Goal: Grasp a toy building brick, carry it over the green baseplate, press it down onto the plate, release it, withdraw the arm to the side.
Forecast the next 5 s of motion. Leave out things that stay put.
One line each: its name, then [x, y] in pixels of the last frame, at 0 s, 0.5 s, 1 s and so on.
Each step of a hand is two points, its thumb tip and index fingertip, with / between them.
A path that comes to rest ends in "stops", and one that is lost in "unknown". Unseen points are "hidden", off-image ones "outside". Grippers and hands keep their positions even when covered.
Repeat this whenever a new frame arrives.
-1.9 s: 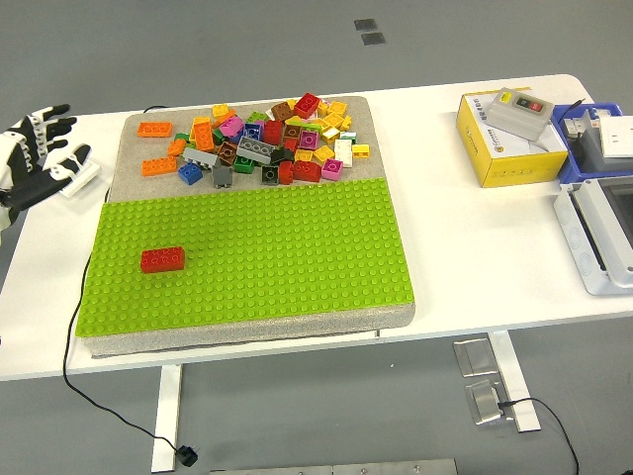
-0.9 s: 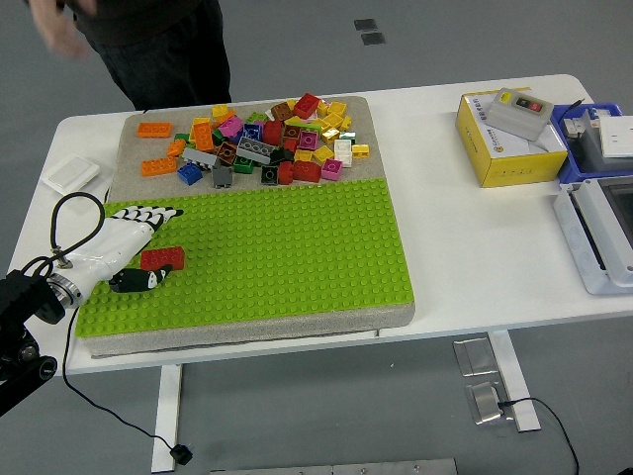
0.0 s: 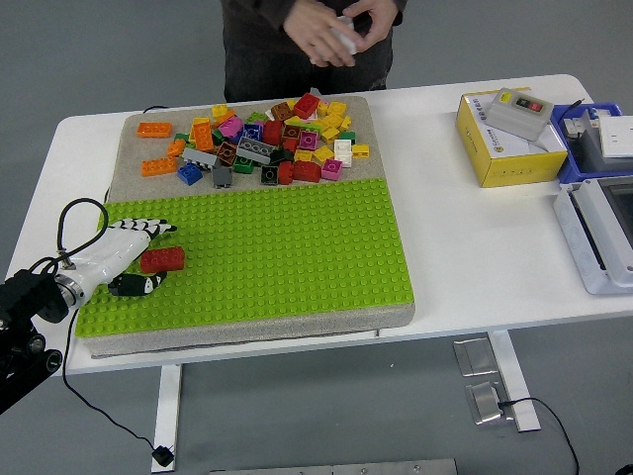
long red brick: [162, 259] [157, 259] [157, 259] [157, 259] [158, 260] [159, 260] [159, 256] [182, 245] [218, 246] [229, 253] [227, 257]
small white plastic box: [341, 36] [589, 71] [571, 116] stops
black and white robot hand: [165, 274]/[176, 229] [159, 273]/[167, 234] [157, 277]/[163, 246] [162, 278]/[165, 245] [164, 274]/[168, 247] [166, 269]/[169, 247] [167, 265]/[170, 243] [189, 254]/[191, 231] [226, 254]/[226, 233] [237, 261]/[238, 240] [234, 266]/[236, 244]
human hand on the left: [360, 44]/[352, 62] [343, 47]/[337, 77] [259, 46]/[240, 62] [225, 54]/[221, 64] [136, 90]/[131, 98] [124, 93]/[104, 107] [132, 99]/[130, 109] [127, 110]/[123, 116] [131, 108]/[131, 116] [182, 96]/[166, 120] [194, 106]/[177, 139]
human hand on the right: [345, 13]/[359, 48] [582, 63]/[607, 54] [571, 91]/[591, 91] [465, 53]/[469, 52] [344, 74]/[351, 75] [320, 91]/[342, 101] [327, 129]/[331, 146] [329, 150]/[340, 167] [345, 151]/[359, 169] [238, 124]/[244, 148] [197, 119]/[201, 150]

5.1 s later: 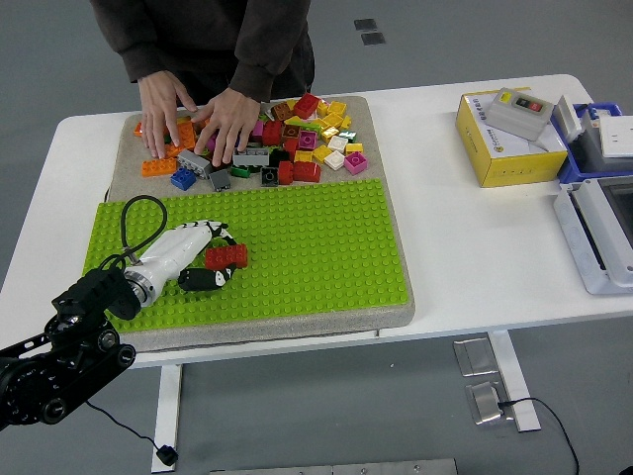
black and white robot hand: [233, 266]/[235, 244] [232, 266]/[234, 244] [230, 265]/[232, 243] [234, 261]/[236, 240] [231, 260]/[234, 239] [231, 260]/[234, 239] [231, 260]/[234, 239] [231, 257]/[237, 233] [201, 233]/[207, 205] [204, 246]/[209, 232] [207, 234]/[212, 231]
human hand on the left: [194, 109]/[178, 143] [195, 114]/[180, 144] [196, 117]/[180, 145] [131, 122]/[100, 140] [130, 135]/[117, 147] stops
human hand on the right: [194, 120]/[198, 151] [230, 132]/[247, 162] [252, 129]/[269, 159] [365, 99]/[385, 121] [361, 111]/[375, 121] stops

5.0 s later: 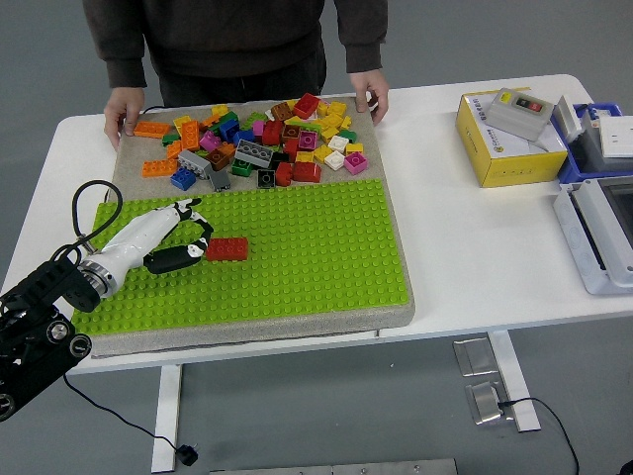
black and white robot hand: [207, 234]/[212, 231] [220, 235]/[225, 234] [219, 247]/[223, 244] [222, 249]/[226, 247] [221, 250]/[225, 248] [219, 250]/[223, 248] [216, 250]/[220, 248] [218, 253]/[222, 252] [219, 255]/[223, 254] [222, 253]/[226, 252] [226, 249]/[229, 247]
human hand on the left: [130, 135]/[118, 148] [130, 135]/[118, 148] [130, 135]/[118, 148] [130, 135]/[118, 148] [130, 135]/[118, 148] [126, 135]/[111, 152] [117, 136]/[95, 160] [141, 183]/[129, 213] [151, 193]/[143, 225] stops

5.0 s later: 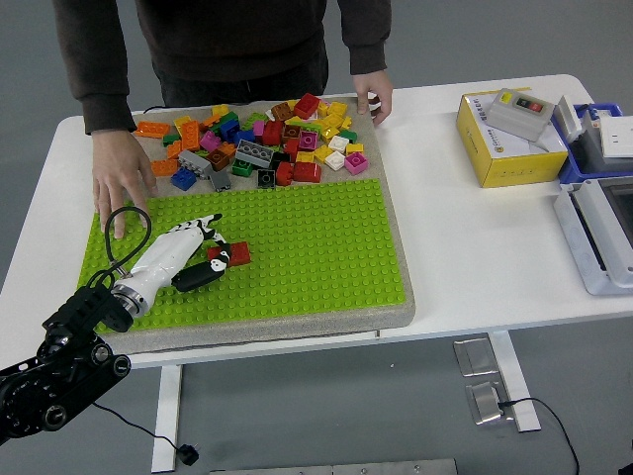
long red brick: [228, 254] [229, 255] [220, 247] [220, 247] [220, 247] [220, 247] [221, 247] [218, 244] stops
black and white robot hand: [226, 249]/[229, 247] [228, 247]/[231, 245] [235, 237]/[240, 236] [199, 236]/[204, 233] [195, 246]/[200, 243] [201, 237]/[206, 234] [202, 239]/[207, 235] [197, 239]/[202, 237] [193, 247]/[198, 244] [202, 240]/[207, 237] [208, 239]/[213, 237]

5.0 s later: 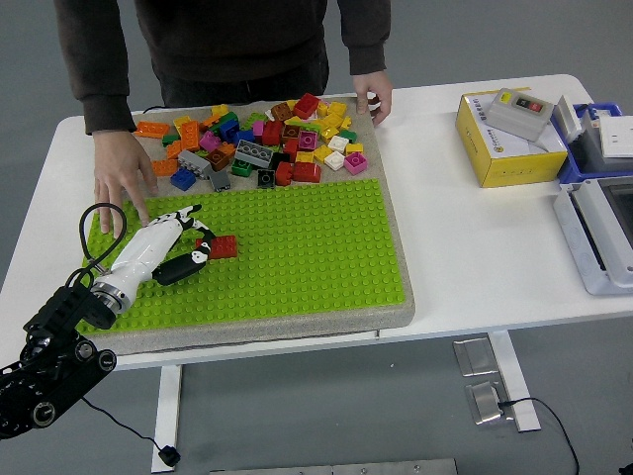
black and white robot hand: [208, 239]/[213, 237] [210, 248]/[215, 244] [218, 245]/[223, 241] [222, 241]/[226, 238] [213, 240]/[217, 237] [214, 242]/[218, 239] [213, 245]/[217, 242] [214, 244]/[217, 241] [216, 241]/[219, 237] [206, 244]/[209, 240] [206, 245]/[209, 241]

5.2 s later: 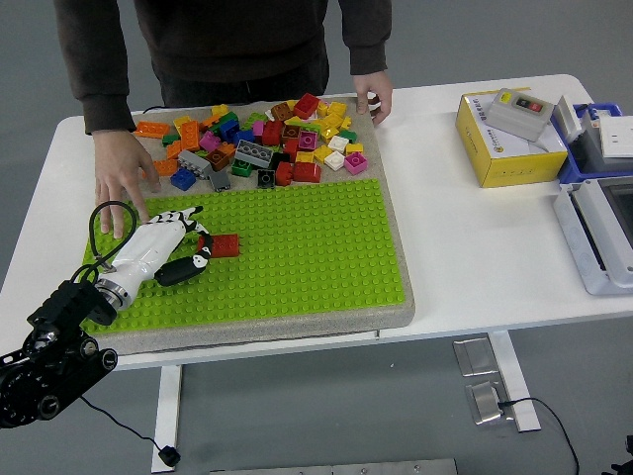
black and white robot hand: [208, 244]/[211, 240] [209, 245]/[212, 241] [208, 246]/[211, 242] [205, 248]/[209, 244] [204, 248]/[208, 244] [211, 248]/[214, 244] [215, 245]/[218, 241] [220, 244]/[223, 240] [221, 243]/[224, 239] [200, 227]/[203, 216] [159, 197]/[162, 169]
human hand on the left: [157, 190]/[147, 224] [158, 190]/[148, 224] [158, 190]/[148, 224] [158, 190]/[148, 224] [157, 190]/[148, 224] [161, 191]/[151, 223] [157, 180]/[144, 211] [112, 117]/[98, 141] [51, 37]/[38, 49] outside outside
human hand on the right: [363, 112]/[375, 123] [363, 112]/[375, 123] [363, 112]/[375, 123] [363, 112]/[375, 123] [363, 112]/[375, 123] [363, 112]/[376, 123] [362, 111]/[375, 123] [334, 92]/[344, 100] [219, 80]/[225, 82] [112, 104]/[116, 107] outside

